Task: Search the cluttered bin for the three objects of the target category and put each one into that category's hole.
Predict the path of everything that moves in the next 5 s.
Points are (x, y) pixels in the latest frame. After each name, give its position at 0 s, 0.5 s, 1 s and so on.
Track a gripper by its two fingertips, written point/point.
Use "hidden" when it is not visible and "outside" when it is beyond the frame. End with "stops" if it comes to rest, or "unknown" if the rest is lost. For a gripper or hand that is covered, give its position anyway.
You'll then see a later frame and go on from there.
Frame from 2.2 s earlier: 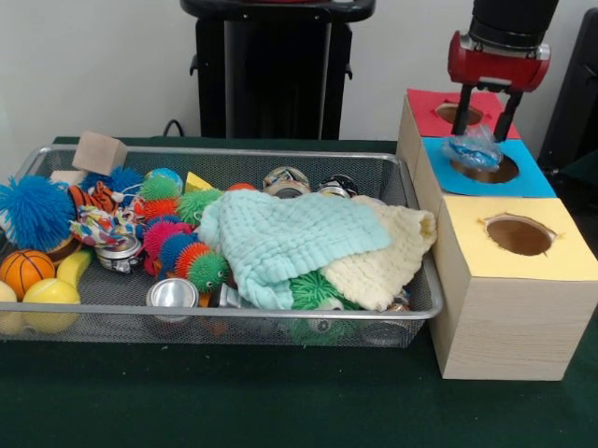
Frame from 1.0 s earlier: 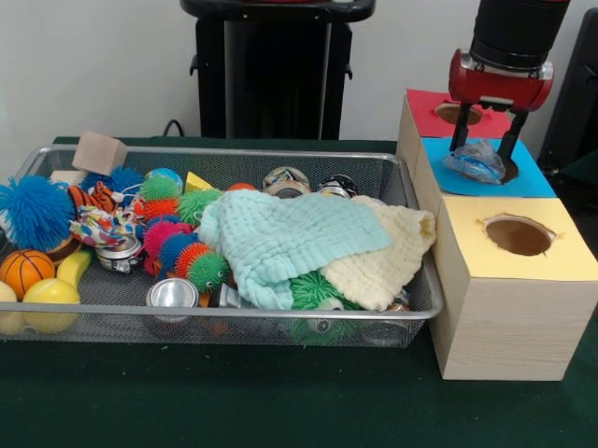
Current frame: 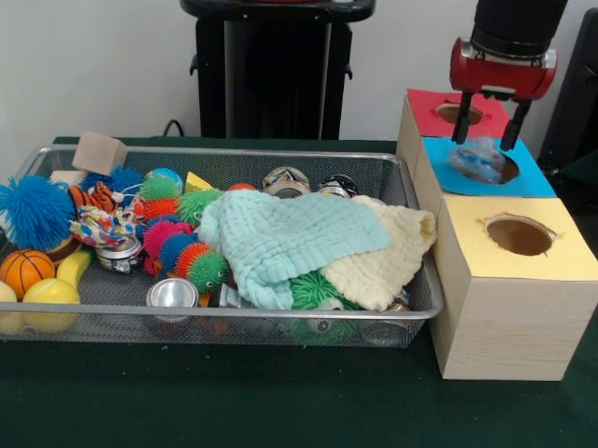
gripper: (492, 147)/(458, 143) (482, 123)/(446, 119) (470, 127)/(433, 123) (432, 146)/(396, 141) (359, 159)/(324, 152) (307, 169)/(273, 162) (266, 187)/(233, 180) (239, 204)/(207, 198) (244, 211)/(212, 207) (244, 214)/(228, 213) (238, 216)/(238, 216)

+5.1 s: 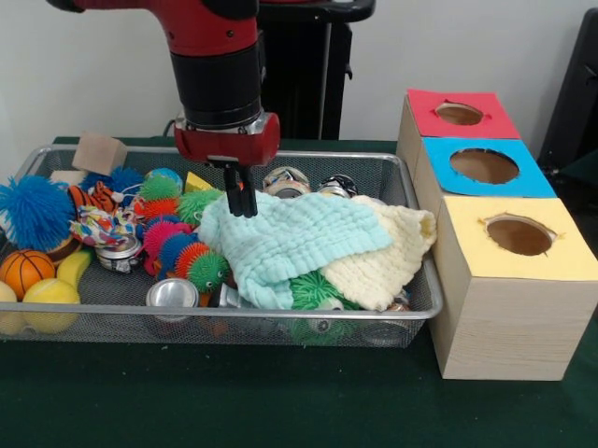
crushed red soda can: (172, 306) (172, 306) (173, 306) (180, 305) (198, 294) (256, 256) (305, 235) stops
multicolored spiky caterpillar toy: (186, 256) (186, 256) (186, 256) (186, 256) (190, 257) (185, 268) stops
gripper: (238, 215)/(238, 215) (185, 219)/(185, 219) (126, 281)/(126, 281) (146, 308)/(146, 308) (174, 282)/(174, 282) (241, 240)/(241, 240) (311, 219)/(311, 219) (295, 214)/(295, 214) (226, 213)/(226, 213) (165, 209)/(165, 209) (134, 235)/(134, 235)

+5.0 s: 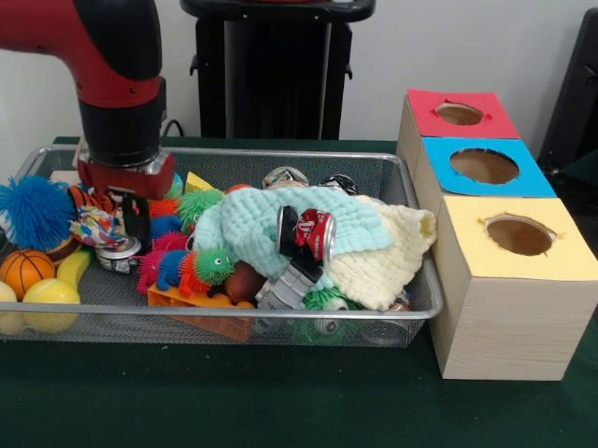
crushed black and silver can: (119, 253) (121, 271) (105, 281) (93, 278) (93, 278) (105, 276) stops
colorful polka-dot wrapper: (105, 226) (101, 250) (82, 259) (57, 264) (50, 271) (66, 261) (69, 254) stops
striped tiger toy: (93, 199) hidden hidden (98, 203) (98, 203) hidden (96, 206) (96, 206) (96, 206) (96, 206) (108, 202)
gripper: (134, 235)/(134, 235) (128, 282)/(128, 282) (111, 289)/(111, 289) (80, 301)/(80, 301) (80, 307)/(80, 307) (92, 299)/(92, 299) (132, 249)/(132, 249) (154, 202)/(154, 202) (136, 183)/(136, 183) (124, 195)/(124, 195) (146, 221)/(146, 221)

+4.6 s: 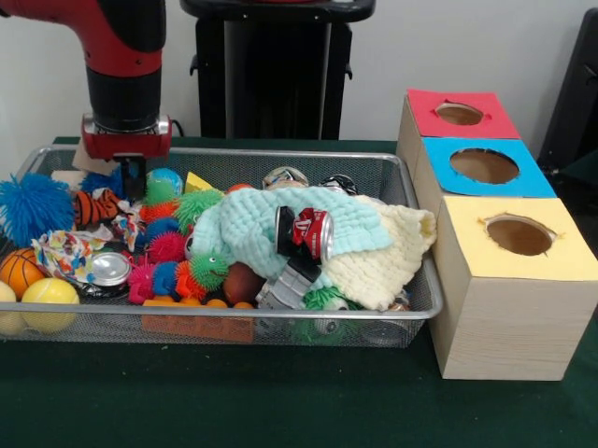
crushed black and silver can: (106, 275) (106, 275) (106, 275) (106, 275) (106, 275) (106, 275) (106, 276) (108, 277) (110, 278) (117, 280) (140, 265)
colorful polka-dot wrapper: (69, 254) (69, 254) (69, 254) (69, 254) (69, 254) (68, 254) (69, 255) (71, 256) (74, 256) (81, 257) (113, 240)
large blue spiky toy: (34, 209) (34, 209) (34, 209) (34, 209) (34, 209) (34, 209) (34, 211) (36, 216) (36, 218) (41, 223) (53, 246)
striped tiger toy: (96, 206) (110, 202) (116, 202) (113, 227) (116, 232) (111, 233) (106, 235) (107, 236) (108, 236) (114, 239) (122, 234)
small orange basketball: (23, 273) (23, 273) (23, 273) (23, 273) (23, 273) (23, 273) (23, 275) (23, 279) (23, 281) (23, 284) (48, 300)
yellow tennis ball: (50, 305) (50, 305) (50, 305) (50, 305) (50, 305) (50, 305) (51, 305) (53, 306) (54, 306) (58, 306) (101, 306)
wooden cube: (99, 154) (99, 154) (99, 154) (99, 154) (99, 154) (92, 154) (85, 153) hidden (72, 160) stops
gripper: (131, 201)/(131, 201) (147, 222)/(147, 222) (161, 218)/(161, 218) (227, 206)/(227, 206) (295, 203)/(295, 203) (255, 200)/(255, 200) (143, 199)/(143, 199) (64, 208)/(64, 208) (38, 221)/(38, 221) (46, 236)/(46, 236) (40, 283)/(40, 283)

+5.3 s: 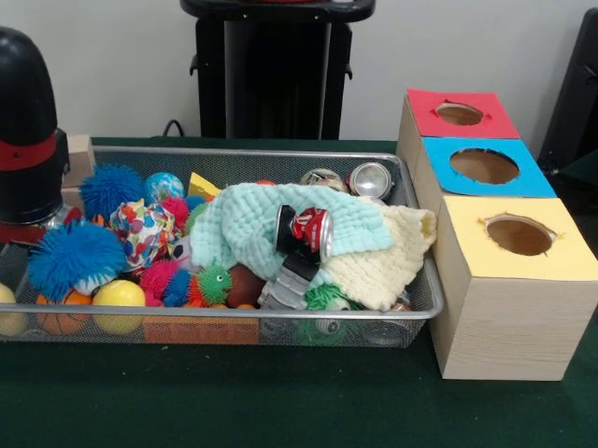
crushed black and silver can: (149, 259) hidden hidden (147, 268) (145, 269) stops
mint green cloth: (289, 230) (289, 230) (296, 229) (302, 227) (300, 227) stops
colorful polka-dot wrapper: (142, 233) (142, 233) (186, 228) (181, 228) (164, 229) (154, 224) (161, 226) stops
large blue spiky toy: (77, 259) (79, 262) (138, 269) (165, 282) stops
gripper: (41, 288)/(41, 288) (47, 292)/(47, 292) (117, 289)/(117, 289) (196, 263)/(196, 263) (195, 253)/(195, 253) (133, 235)/(133, 235) (64, 217)/(64, 217) (27, 218)/(27, 218) (15, 220)/(15, 220) outside outside

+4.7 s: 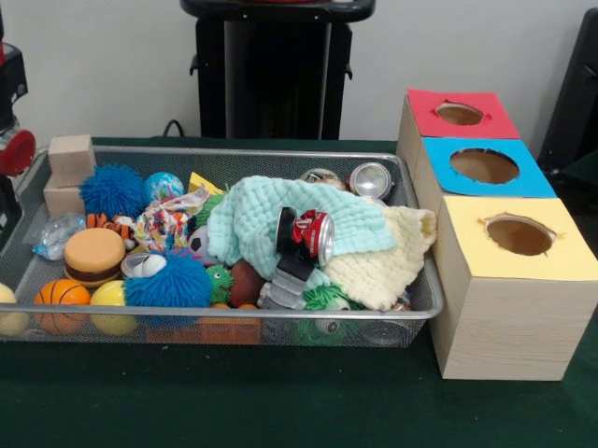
crumpled clear and blue plastic: (58, 235) (58, 235) (58, 235) (58, 235) (58, 235) (58, 235) (45, 226) (39, 231) (42, 247) stops
gripper: outside (6, 205)/(6, 205) (36, 201)/(36, 201) (60, 198)/(60, 198) (76, 200)/(47, 196) (78, 201)/(49, 197) (102, 224)/(73, 221) (112, 232)/(84, 229) (97, 228)/(68, 224) (79, 220)/(49, 216) (60, 226)/(31, 221)

